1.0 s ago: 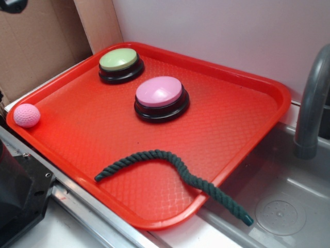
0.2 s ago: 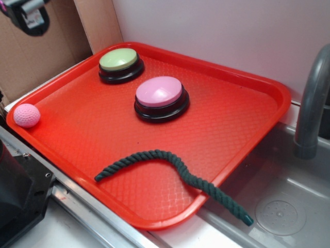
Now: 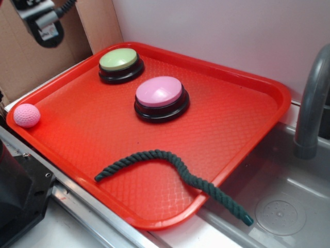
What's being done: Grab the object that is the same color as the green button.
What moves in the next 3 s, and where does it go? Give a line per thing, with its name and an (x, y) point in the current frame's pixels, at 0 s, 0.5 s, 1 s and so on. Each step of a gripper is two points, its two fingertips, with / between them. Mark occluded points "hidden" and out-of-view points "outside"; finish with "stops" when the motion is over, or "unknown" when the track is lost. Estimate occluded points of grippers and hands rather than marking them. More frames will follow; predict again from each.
dark green rope: (180, 168) (180, 168) (180, 168) (180, 168) (180, 168) (178, 166) (173, 162)
robot's right gripper: (42, 24)/(58, 40) (96, 63)/(102, 90) (128, 107)/(130, 138) (134, 135)/(139, 166) (141, 151)/(144, 179) (143, 158)/(145, 170) (129, 149)/(132, 158)

